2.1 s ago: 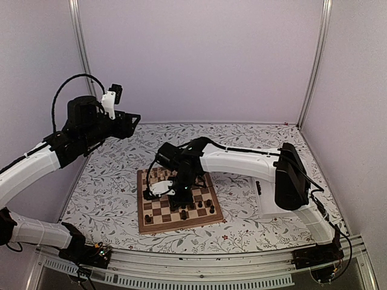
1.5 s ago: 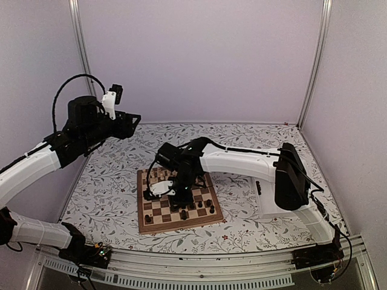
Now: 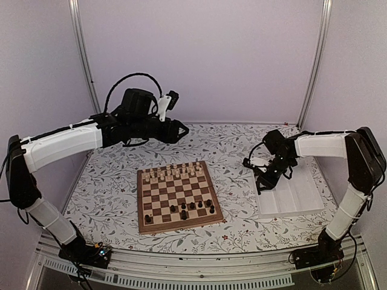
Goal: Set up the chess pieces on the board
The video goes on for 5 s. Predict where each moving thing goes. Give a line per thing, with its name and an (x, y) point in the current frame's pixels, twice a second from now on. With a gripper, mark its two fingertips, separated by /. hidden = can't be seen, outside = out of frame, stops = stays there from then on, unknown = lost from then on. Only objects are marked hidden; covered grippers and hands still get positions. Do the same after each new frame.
dark chess bishop: (258, 188) (258, 188) hidden hidden hidden (270, 155) (249, 153) (242, 155) (236, 155) (226, 152) hidden
robot's left gripper: (177, 128)/(188, 131) (177, 129)/(189, 133) (180, 130)/(191, 134) (182, 131)/(193, 135) (183, 133)/(195, 137) (196, 136)/(206, 140) (223, 146)/(229, 144) (233, 151)/(237, 147) (237, 153)/(237, 153) (219, 150)/(220, 150) (201, 189)/(201, 190)
robot's right gripper: (258, 189)/(262, 183) (258, 190)/(262, 185) (261, 191)/(265, 186) (267, 195)/(272, 189) (273, 196)/(275, 194) (277, 171)/(278, 169) (256, 157)/(256, 155) (247, 161)/(247, 158) (246, 162)/(247, 159) (255, 174)/(256, 172) (259, 172)/(260, 170)

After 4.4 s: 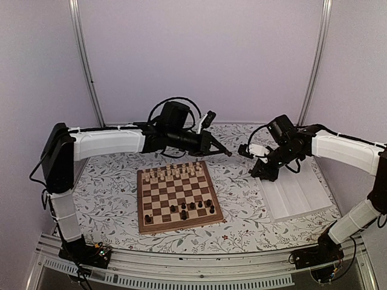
dark chess bishop: (226, 152) hidden hidden hidden (201, 210) stops
dark chess pawn: hidden hidden hidden hidden hidden hidden (240, 158) (224, 159) (224, 159) (224, 158) (218, 142)
robot's left gripper: (223, 150)/(224, 150) (202, 184)/(203, 185) (199, 202)/(199, 203) (201, 205)/(202, 207) (201, 209)/(202, 210) (203, 202)/(207, 210) (211, 160)/(219, 164) (219, 154)/(224, 154) (221, 158)/(225, 158) (223, 159)/(224, 159) (214, 141)/(215, 141)
robot's right gripper: (253, 174)/(254, 172) (259, 172)/(260, 170) (259, 172)/(260, 170) (258, 173)/(259, 171) (258, 173)/(259, 171) (257, 174)/(258, 172) (239, 159)/(240, 157) (226, 164)/(226, 161) (224, 162)/(224, 160) (225, 165)/(225, 158) (241, 125)/(241, 122)

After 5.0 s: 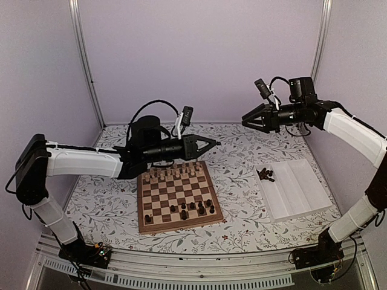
dark chess pawn: (218, 143) (224, 131) (226, 132) (212, 134) hidden hidden hidden hidden hidden hidden hidden
robot's left gripper: (214, 143)/(215, 143) (219, 130)/(221, 130) (223, 131)/(225, 131) (194, 118)/(202, 119) (118, 111)/(132, 111) (109, 106)/(123, 105) (108, 105)/(122, 104) (108, 105)/(122, 104) stops
robot's right gripper: (242, 124)/(242, 120) (229, 133)/(226, 134) (227, 133)/(226, 134) (220, 130)/(221, 130) (181, 163)/(181, 161) (168, 197)/(167, 194) (166, 207)/(166, 204) (167, 210)/(167, 208) (166, 212)/(165, 207) stops

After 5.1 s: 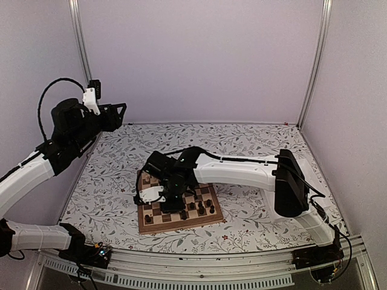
tall dark chess piece: hidden (270, 179) (270, 179) (270, 179) hidden hidden (262, 153) (254, 120) (253, 120) stops
robot's left gripper: (111, 106)/(125, 106) (129, 108)/(140, 110) (155, 117)/(164, 122) (164, 125)/(173, 131) (170, 130)/(178, 137) (178, 136)/(187, 143) (207, 140)/(217, 148) (235, 127)/(250, 139) (242, 117)/(260, 128) (242, 118)/(255, 126) (239, 122)/(251, 129)
robot's right gripper: (165, 213)/(164, 204) (232, 152)/(234, 145) (272, 173)/(275, 169) (269, 179)/(272, 174) (266, 183)/(268, 179) (264, 183)/(266, 181) (262, 144)/(263, 143) (251, 112)/(251, 113) (250, 112)/(249, 113) stops

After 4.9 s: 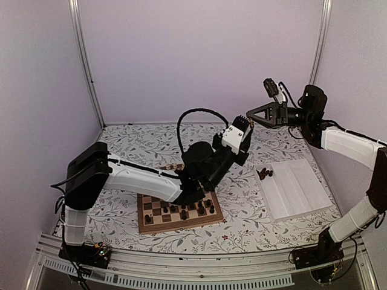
tall dark chess piece: (251, 121) (252, 122) (252, 122) (253, 122) (252, 123) hidden hidden hidden (148, 207) (145, 205) (143, 204)
robot's left gripper: (240, 123)/(251, 129) (243, 118)/(256, 126) (243, 114)/(257, 121) (244, 116)/(254, 121) (245, 117)/(256, 122) (249, 122)/(253, 124) (202, 118)/(205, 120) (144, 188)/(146, 188) (144, 212)/(146, 210) (146, 206)/(148, 203) (144, 206)/(146, 203)
robot's right gripper: (249, 114)/(248, 115) (249, 113)/(248, 114) (249, 115)/(248, 116) (249, 115)/(248, 116) (250, 115)/(248, 116) (251, 116)/(249, 118) (274, 121)/(273, 120) (273, 130)/(273, 126) (274, 133)/(273, 130) (273, 136)/(271, 133) (272, 137)/(270, 133)

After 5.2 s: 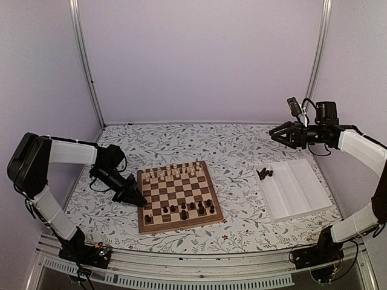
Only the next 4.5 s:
tall dark chess piece: (143, 204) (143, 204) (143, 204) (143, 204) (143, 204) (143, 204) (155, 201) (166, 201) (172, 211) (174, 215)
robot's left gripper: (144, 205)/(146, 202) (143, 206)/(148, 200) (133, 190)/(139, 184) (139, 184)/(146, 185) (138, 196)/(146, 198) (139, 202)/(145, 204) (145, 199)/(147, 200) (166, 201)/(168, 203) (171, 212)/(173, 214) (172, 215)/(174, 216)

